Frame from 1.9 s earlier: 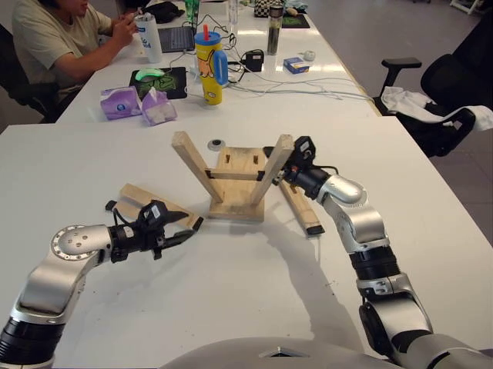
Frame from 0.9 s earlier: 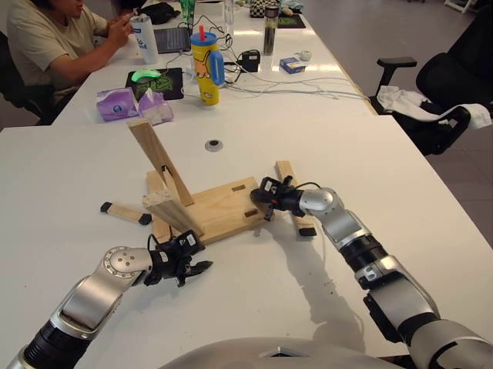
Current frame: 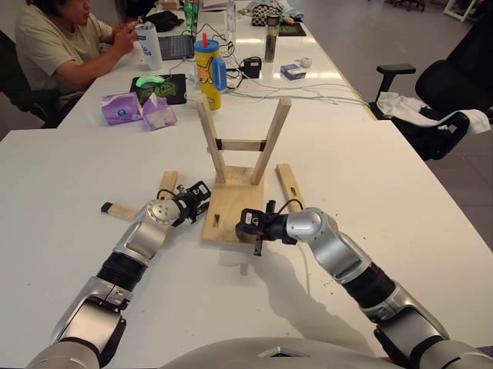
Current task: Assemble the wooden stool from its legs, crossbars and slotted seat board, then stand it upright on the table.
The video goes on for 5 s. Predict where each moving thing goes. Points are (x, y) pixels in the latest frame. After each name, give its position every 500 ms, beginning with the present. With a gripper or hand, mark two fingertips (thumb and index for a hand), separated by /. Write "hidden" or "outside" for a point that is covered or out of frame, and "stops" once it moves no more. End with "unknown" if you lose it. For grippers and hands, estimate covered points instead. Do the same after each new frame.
short wooden crossbar with black ends: (126, 213) (126, 212) (126, 211) (126, 212) (126, 212) (120, 215) (113, 218) (108, 222) (126, 213) (162, 196) (202, 178)
left gripper: (206, 193)/(211, 204) (173, 195)/(185, 200) (115, 190)/(137, 190) (120, 204)/(137, 210) (123, 209)/(135, 213) (115, 212)/(127, 217) (108, 214)/(119, 221) (109, 218)/(120, 224) (124, 215)/(135, 217) (157, 198)/(167, 203) (195, 178)/(204, 187)
right gripper: (236, 230)/(238, 225) (239, 225)/(242, 221) (245, 220)/(247, 215) (239, 221)/(242, 217) (235, 223)/(237, 218) (233, 222)/(236, 218) (232, 221)/(234, 216) (233, 219)/(235, 214) (232, 199)/(235, 195) (234, 177)/(238, 173) (237, 157)/(241, 153)
seated person's left-side hand: (131, 28)/(138, 24) (131, 24)/(139, 20) (130, 18)/(138, 15) (129, 19)/(136, 15) (127, 19)/(134, 15) (127, 19)/(134, 15) (126, 19)/(133, 15) (127, 20)/(134, 16) (134, 19)/(142, 15) (134, 18)/(141, 14) (130, 18)/(137, 14)
seated person's right-side hand: (132, 23)/(139, 21) (133, 20)/(140, 17) (133, 15)/(140, 12) (131, 15)/(138, 12) (130, 15)/(136, 12) (129, 15)/(136, 12) (129, 15)/(136, 12) (130, 16)/(137, 13) stops

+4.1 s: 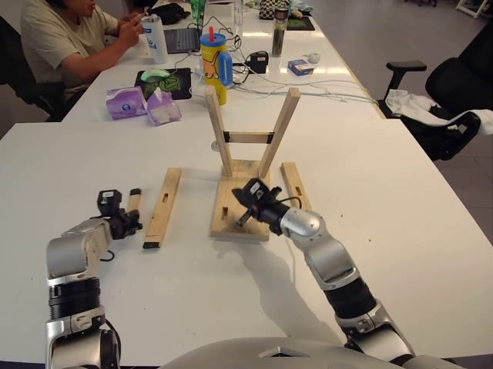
short wooden crossbar with black ends: (133, 210) (173, 191) (212, 173) (229, 169) (232, 170) (281, 172) (295, 172) (307, 173) (308, 175) (307, 174) (305, 173)
left gripper: (129, 213)/(139, 214) (167, 193)/(177, 199) (206, 173)/(214, 183) (221, 168)/(231, 181) (224, 168)/(235, 180) (210, 150)/(235, 166) (206, 151)/(231, 165) (201, 151)/(228, 163) stops
right gripper: (232, 191)/(235, 188) (235, 172)/(238, 168) (237, 152)/(242, 147) (240, 148)/(245, 141) (243, 147)/(250, 142) (293, 151)/(300, 147) (303, 151)/(311, 146) (312, 152)/(319, 147) (310, 157)/(318, 152) (311, 154)/(320, 154) (312, 129)/(325, 131)
seated person's left-side hand: (136, 18)/(144, 15) (133, 18)/(140, 14) (129, 18)/(136, 14) (129, 18)/(136, 15) (129, 18)/(136, 14) (128, 18)/(135, 14) (127, 18)/(134, 14) (128, 18)/(135, 14) (129, 18)/(136, 14) (126, 18)/(133, 14) (125, 17)/(132, 13)
seated person's right-side hand: (138, 14)/(145, 12) (135, 14)/(142, 11) (132, 14)/(139, 11) (131, 15)/(138, 12) (131, 14)/(138, 11) (130, 14)/(137, 12) (130, 14)/(137, 12) (130, 14)/(137, 12) (132, 14)/(139, 12) (128, 14)/(135, 12) (127, 14)/(134, 11)

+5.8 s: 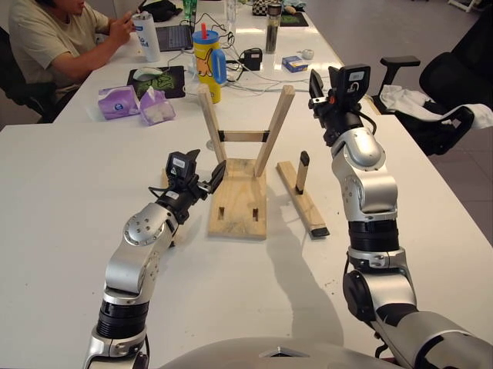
slotted wooden leg: (302, 198) (302, 198) (302, 198) (302, 198) (301, 197) (301, 196) (302, 196) (301, 194) (300, 189) (299, 184) (289, 181)
short wooden crossbar with black ends: (302, 172) (304, 174) (305, 175) (305, 175) (304, 174) (303, 173) (304, 173) (306, 170) (307, 166) (308, 162) (306, 157)
left gripper: (200, 149)/(226, 160) (202, 149)/(229, 160) (205, 148)/(231, 159) (204, 149)/(230, 159) (203, 150)/(230, 159) (203, 151)/(229, 158) (205, 179)/(226, 195) (211, 193)/(228, 214) (220, 186)/(237, 207) (228, 178)/(246, 199) (233, 169)/(248, 187)
right gripper: (313, 69)/(331, 67) (308, 96)/(325, 95) (303, 124)/(319, 123) (302, 123)/(318, 122) (301, 122)/(316, 121) (300, 121)/(315, 120) (314, 165)/(335, 163) (319, 192)/(342, 189) (309, 191)/(329, 187) (298, 190)/(317, 186) (290, 192)/(305, 187)

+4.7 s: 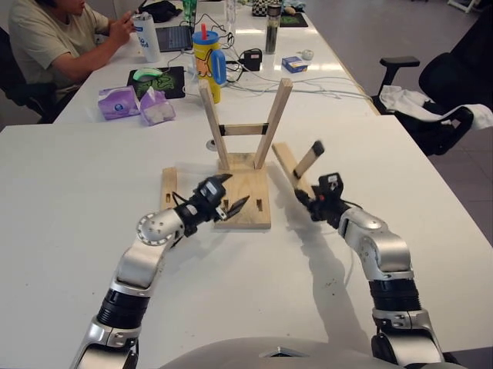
slotted wooden leg: (298, 181) (283, 181) (268, 180) (253, 179) (253, 184) (163, 149) (181, 159) (194, 167) (207, 176) (213, 182) (205, 184)
short wooden crossbar with black ends: (308, 160) (305, 155) (301, 149) (297, 144) (294, 145) (198, 123) (217, 141) (232, 157) (246, 173) (253, 184) (245, 186)
left gripper: (232, 175)/(250, 196) (234, 164)/(248, 181) (237, 153)/(245, 165) (240, 142)/(243, 150) (233, 156)/(236, 162) (150, 131)/(159, 137) (174, 140)/(183, 155) (188, 148)/(198, 166) (203, 157)/(212, 178) (203, 170)/(213, 194) (171, 190)/(189, 207)
right gripper: (294, 189)/(312, 185) (287, 193)/(301, 188) (280, 198)/(289, 190) (273, 202)/(278, 192) (273, 206)/(277, 194) (257, 236)/(264, 213) (253, 231)/(260, 206) (255, 231)/(261, 207) (257, 232)/(263, 207) (256, 232)/(262, 208) (247, 233)/(257, 210)

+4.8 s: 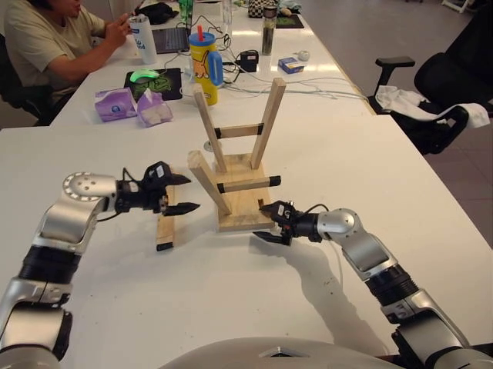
wooden stool seat with two legs attached: (242, 163) (239, 165) (233, 166) (228, 164) stops
slotted wooden leg: (210, 183) (199, 185) (192, 183) (183, 181) stops
slotted wooden leg: (166, 209) (166, 209) (166, 210) (152, 206) (169, 184) (249, 139) (312, 110) (311, 142) (309, 175) (305, 186) (292, 173)
short wooden crossbar with black ends: (249, 184) (240, 189) (232, 187) (224, 186) stops
left gripper: (191, 181)/(200, 206) (141, 203)/(173, 208) (151, 222)/(175, 222) (144, 219)/(159, 219) (154, 202)/(171, 203) (215, 169)/(236, 176) (264, 147)/(287, 160) (264, 171)/(283, 186) (264, 194)/(280, 213) (252, 203)/(266, 225) (229, 216)/(247, 245)
right gripper: (253, 233)/(260, 208) (240, 233)/(253, 212) (232, 232)/(246, 212) (229, 231)/(244, 212) (247, 215)/(262, 200) (279, 180)/(291, 173) (307, 151)/(315, 151) (322, 143)/(319, 144) (336, 135)/(323, 137) (316, 150)/(322, 148) (300, 147)/(301, 140)
standing person's left-side hand: outside outside outside outside (360, 11)/(357, 14) (357, 14)/(354, 18) (355, 17)/(352, 22) (356, 18)/(354, 23) (357, 18)/(355, 24) (364, 19)/(362, 25) outside
standing person's right-side hand: outside (473, 149)/(481, 159) (404, 60)/(410, 66) (395, 20)/(401, 27) (400, 20)/(404, 31) (405, 26)/(405, 43) (410, 33)/(408, 54) (421, 38)/(421, 55) (431, 43)/(433, 57) (442, 53)/(445, 61) (412, 62)/(416, 69)

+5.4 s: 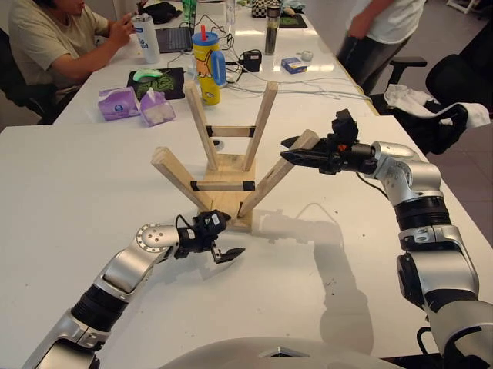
wooden stool seat with two legs attached: (228, 163) (225, 164) (222, 165) (218, 165) (213, 163) stops
slotted wooden leg: (182, 180) (179, 180) (177, 180) (173, 179) (168, 175) (163, 173) (163, 172) (165, 168) (166, 167) (167, 168) (169, 170)
slotted wooden leg: (278, 174) (270, 175) (261, 176) (251, 175) (240, 174) (236, 174) (236, 174) (238, 174) stops
short wooden crossbar with black ends: (223, 186) (220, 185) (217, 185) (212, 183) (205, 180) (201, 179) (201, 179) (203, 177) stops
left gripper: (230, 218)/(246, 249) (228, 217)/(245, 248) (226, 217)/(243, 247) (225, 216)/(243, 244) (225, 213)/(245, 241) (210, 215)/(233, 239) (198, 210)/(222, 230) (198, 205)/(222, 226) (199, 204)/(222, 225) (200, 204)/(224, 225) (203, 203)/(227, 224)
right gripper: (280, 154)/(280, 142) (268, 161)/(268, 147) (256, 168)/(255, 152) (243, 171)/(243, 154) (228, 169)/(229, 153) (222, 168)/(223, 152) (221, 169)/(223, 153) (251, 192)/(257, 176) (218, 142)/(227, 133) (192, 99)/(203, 95) (203, 98)/(214, 93)
seated person's left-side hand: (126, 18)/(133, 15) (127, 24)/(134, 21) (128, 30)/(134, 26) (127, 34)/(134, 31) (125, 35)/(132, 32) (124, 34)/(131, 30) (125, 34)/(132, 31) (128, 28)/(135, 24) (129, 27)/(136, 24) (131, 29)/(138, 26) (135, 32)/(142, 28)
seated person's right-side hand: (129, 15)/(136, 12) (129, 21)/(136, 18) (129, 27)/(136, 24) (129, 30)/(136, 28) (127, 31)/(134, 29) (126, 30)/(133, 28) (127, 30)/(134, 28) (130, 24)/(137, 21) (131, 24)/(138, 21) (133, 26)/(140, 22) (137, 28)/(144, 25)
standing person's left-side hand: outside outside outside (305, 3)/(303, 7) outside outside outside outside outside (329, 23)/(324, 28) (329, 39)/(324, 44)
standing person's right-side hand: (348, 32)/(354, 38) outside outside outside outside outside outside (379, 5)/(381, 8) (385, 15)/(385, 19) (396, 28)/(394, 34) (411, 43)/(409, 49)

